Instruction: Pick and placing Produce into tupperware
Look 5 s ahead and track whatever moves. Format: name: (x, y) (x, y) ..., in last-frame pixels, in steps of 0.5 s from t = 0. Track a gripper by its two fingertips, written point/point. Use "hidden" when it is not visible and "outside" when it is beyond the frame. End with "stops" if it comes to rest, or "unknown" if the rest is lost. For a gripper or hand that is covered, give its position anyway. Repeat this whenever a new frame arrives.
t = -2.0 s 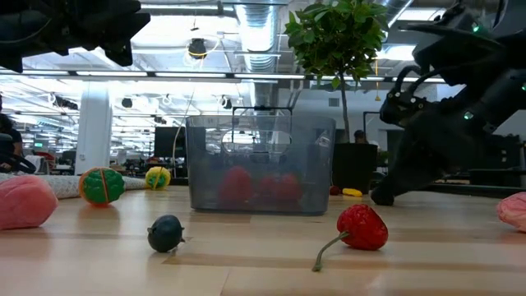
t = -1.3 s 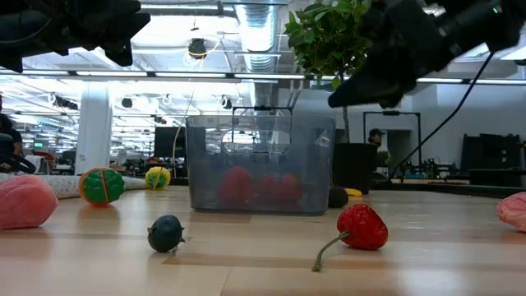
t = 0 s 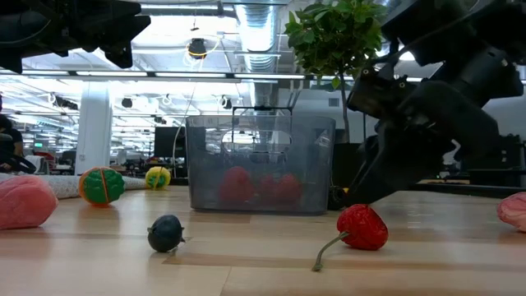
toy blackberry: (335, 198) (335, 198) (331, 196) (335, 187) (349, 141) (324, 94) (282, 124) (261, 181) hidden hidden hidden
robot's left gripper: (151, 21)/(143, 12) (151, 21)/(144, 12) (151, 21)/(144, 12) (151, 21)/(144, 12) (151, 21)/(144, 12) (153, 23)/(145, 13) (154, 25)/(147, 16) (154, 25)/(147, 16) (159, 37)/(154, 28) (151, 71)/(144, 66) (174, 41)/(169, 35)
robot's right gripper: (352, 206)/(345, 206) (340, 205)/(336, 205) (335, 202)/(333, 202) (340, 204)/(337, 204) (367, 147)/(362, 150) (326, 87)/(324, 92) (284, 120)/(284, 124) (275, 120)/(274, 129) (290, 45)/(284, 63) outside/(349, 4) outside/(371, 21)

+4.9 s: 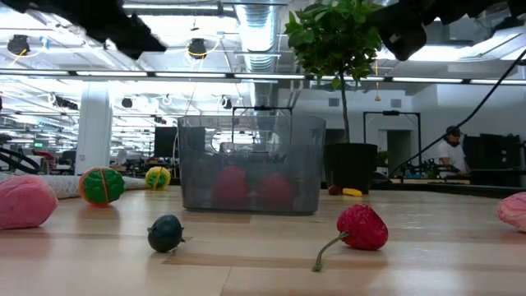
orange toy carrot with green top: (102, 186) (102, 186) (102, 186) (102, 186) (102, 186) (102, 186) (101, 186) (103, 184) (105, 181) (118, 172) (172, 142)
robot's left gripper: (168, 49)/(161, 43) (166, 74)/(159, 73) (139, 118)/(121, 120) (120, 125)/(81, 128) (113, 162)/(69, 171) (122, 166)/(79, 175) (115, 196)/(69, 206) (116, 187)/(86, 190) (117, 188)/(91, 191) (133, 170)/(112, 171) (179, 122)/(166, 123)
robot's right gripper: outside/(370, 22) outside/(370, 21) outside/(371, 24) (388, 0)/(368, 30) (386, 1)/(367, 32) (376, 21)/(359, 49) (382, 15)/(362, 45) stops

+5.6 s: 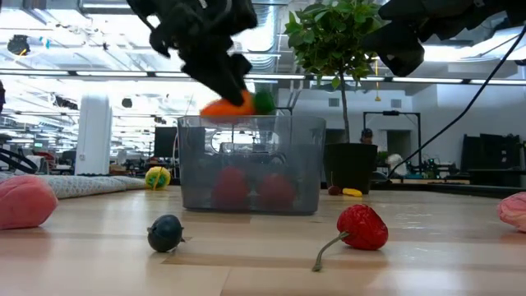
orange toy carrot with green top: (238, 106) (254, 148) (268, 181) stops
robot's left gripper: (249, 110)/(241, 106) (261, 124)/(249, 118) (249, 64)/(242, 53) outside outside outside outside stops
robot's right gripper: (383, 18)/(363, 47) (383, 19)/(364, 48) (374, 23)/(359, 49) outside outside (493, 17)/(457, 49) (494, 70)/(460, 97) outside/(483, 156) outside/(510, 197) outside/(517, 231) outside/(521, 238)

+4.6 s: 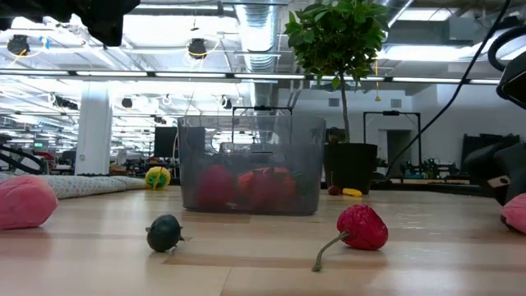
pink toy sweet potato: (521, 213) (516, 209) (452, 140) (343, 63) (297, 69) (292, 89) (278, 118) hidden hidden hidden hidden
robot's left gripper: outside outside outside (147, 8)/outside (147, 15)/outside (147, 15)/(130, 0) (147, 15)/outside (148, 17)/(132, 0) (154, 34)/(151, 17) (152, 43)/(156, 28) (153, 47)/(159, 33)
robot's right gripper: outside/(515, 234) outside/(523, 238) (453, 150)/(435, 155) (338, 67)/(332, 75) (288, 70)/(288, 78) (289, 88)/(289, 95) (271, 123)/(273, 132) (256, 84)/(258, 101) outside/(266, 22) (330, 19)/(329, 37) (357, 76)/(367, 83)

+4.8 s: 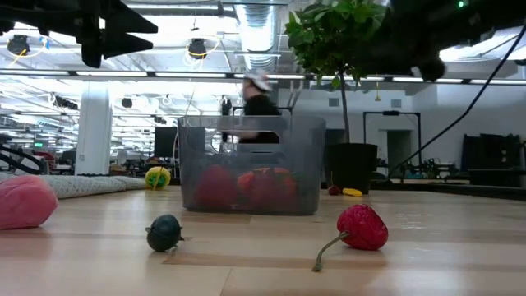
small yellow toy corn: (352, 192) (352, 192) (352, 192) (352, 192) (350, 192) (345, 192) (336, 141) (308, 92) (270, 122) hidden hidden
robot's right gripper: (349, 59)/(357, 70) (360, 115)/(371, 119) (347, 166)/(361, 167) (341, 183)/(356, 184) (342, 188)/(353, 190) (346, 191)/(347, 191) (344, 152)/(345, 152) (316, 86)/(317, 87) (275, 114)/(278, 116) (281, 92)/(289, 102) (319, 118)/(329, 120)

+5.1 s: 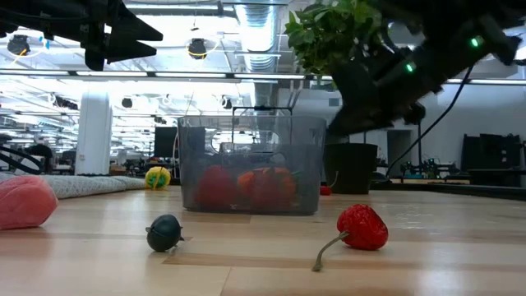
robot's right gripper: (327, 129)/(338, 131) (351, 159)/(361, 161) (340, 158)/(348, 162) (336, 163)/(344, 168) (333, 165)/(341, 172) (331, 169)/(340, 177) (335, 177)/(340, 180) (334, 176)/(338, 179) (330, 173)/(341, 181) (329, 172)/(337, 178) (331, 175)/(332, 175)

